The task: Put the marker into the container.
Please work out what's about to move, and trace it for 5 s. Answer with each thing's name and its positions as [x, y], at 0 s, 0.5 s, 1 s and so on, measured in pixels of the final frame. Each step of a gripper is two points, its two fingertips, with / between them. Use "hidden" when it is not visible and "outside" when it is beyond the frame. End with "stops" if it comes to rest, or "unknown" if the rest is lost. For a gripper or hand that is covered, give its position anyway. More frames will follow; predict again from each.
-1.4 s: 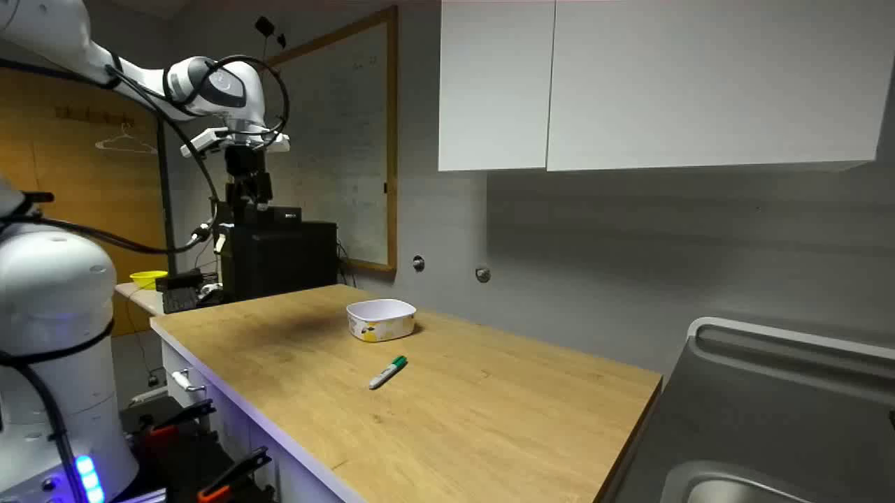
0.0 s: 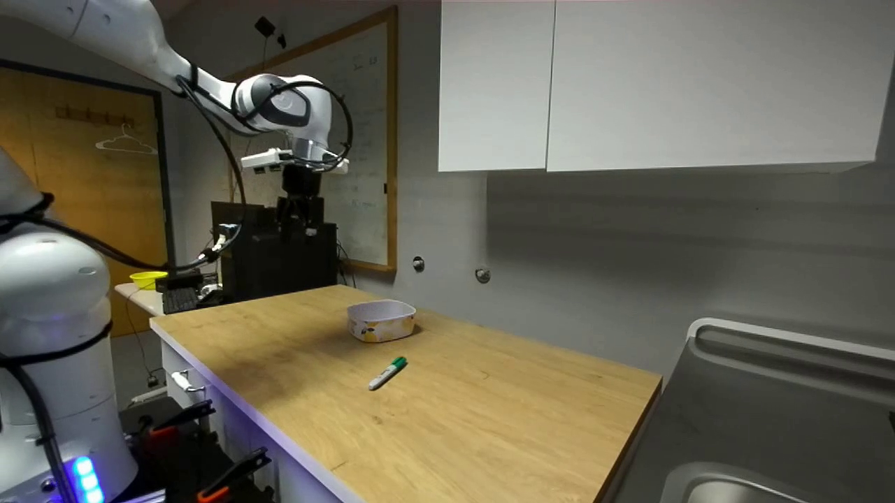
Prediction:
green-capped marker: [387, 373] [387, 373] [387, 373] [387, 373] [387, 373] [387, 373] [387, 373] [385, 372] [380, 367] [366, 324] [350, 271]
gripper: [307, 244]/[285, 242] [345, 269]/[324, 263] [375, 306]/[354, 298] [394, 354]/[372, 342] [402, 375]/[379, 359] [397, 369]/[373, 354] [398, 371]/[374, 357] [396, 374]/[382, 366] [393, 371]/[387, 368] [379, 328]/[374, 325] [358, 263]/[354, 262]

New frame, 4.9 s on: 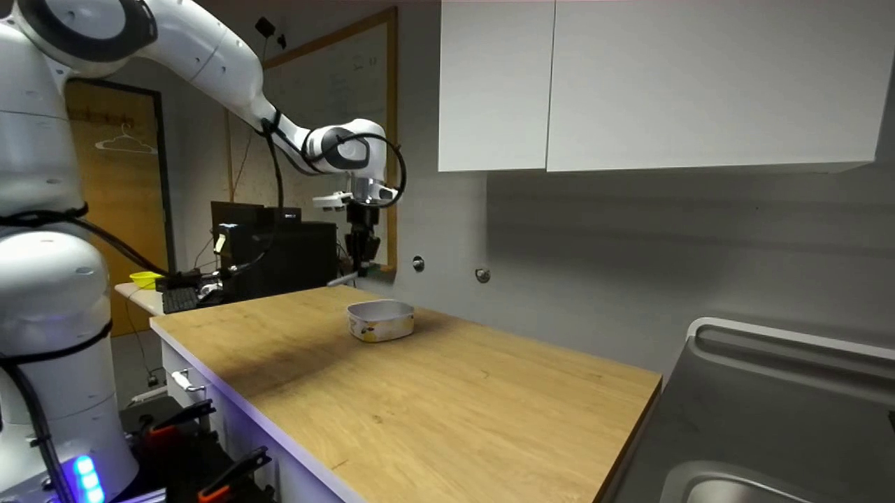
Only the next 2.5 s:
green-capped marker: [352, 275] [343, 261] [355, 281] [375, 289] hidden hidden
gripper: [363, 275]/[358, 274] [351, 258]/[347, 257] [364, 277]/[359, 277] [385, 286]/[381, 286] [394, 297]/[387, 296] [392, 280]/[377, 279]

